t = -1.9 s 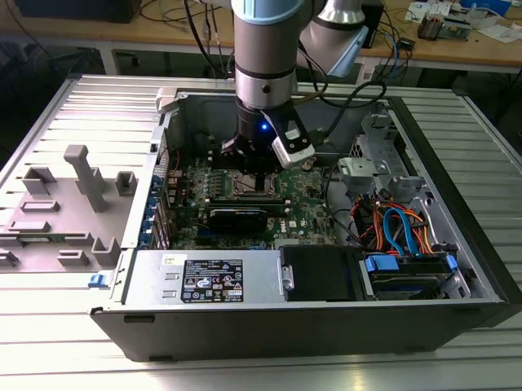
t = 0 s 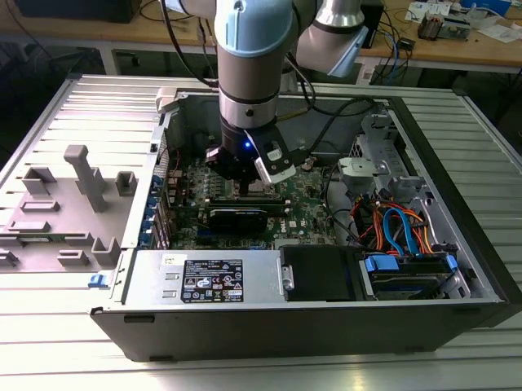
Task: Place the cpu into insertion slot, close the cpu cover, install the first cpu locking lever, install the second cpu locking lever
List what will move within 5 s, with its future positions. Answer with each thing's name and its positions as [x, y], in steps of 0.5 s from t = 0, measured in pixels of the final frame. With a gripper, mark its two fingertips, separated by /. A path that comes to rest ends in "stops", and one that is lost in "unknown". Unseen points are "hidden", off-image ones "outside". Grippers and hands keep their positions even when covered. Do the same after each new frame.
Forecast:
gripper: [244, 189]/[244, 189] [244, 191]/[243, 191] [242, 190]/[241, 190] [241, 190]/[241, 190] [241, 188]/[241, 188] [241, 190]/[241, 190] [241, 189]/[241, 189] [240, 190]/[240, 190] [237, 190]/[237, 190] stops

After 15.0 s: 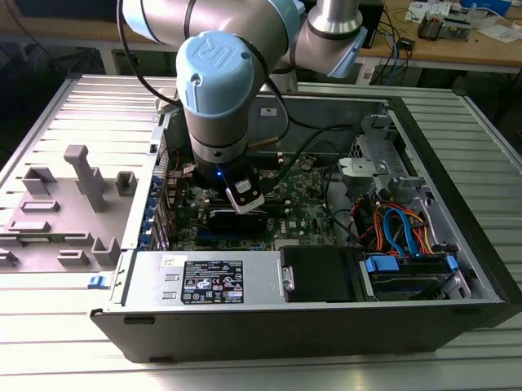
gripper: [223, 193]/[223, 193] [223, 193]/[223, 193] [223, 193]/[223, 193] [223, 193]/[223, 193] [223, 194]/[223, 194] [223, 192]/[223, 192] [223, 187]/[223, 187] [222, 181]/[222, 181] [221, 172]/[221, 172] [217, 171]/[217, 171] [216, 163]/[216, 163]

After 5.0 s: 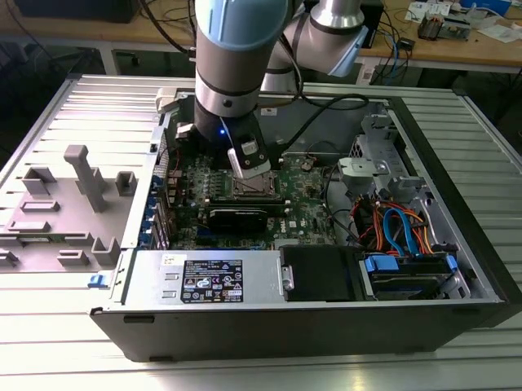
gripper: [216, 163]/[216, 163] [216, 165]/[215, 165] [216, 165]/[215, 165] [221, 169]/[221, 169] [231, 168]/[231, 168] [241, 169]/[241, 169] [243, 174]/[243, 174] [243, 179]/[243, 179] [237, 187]/[237, 187] [235, 190]/[234, 190] [235, 191]/[234, 191]

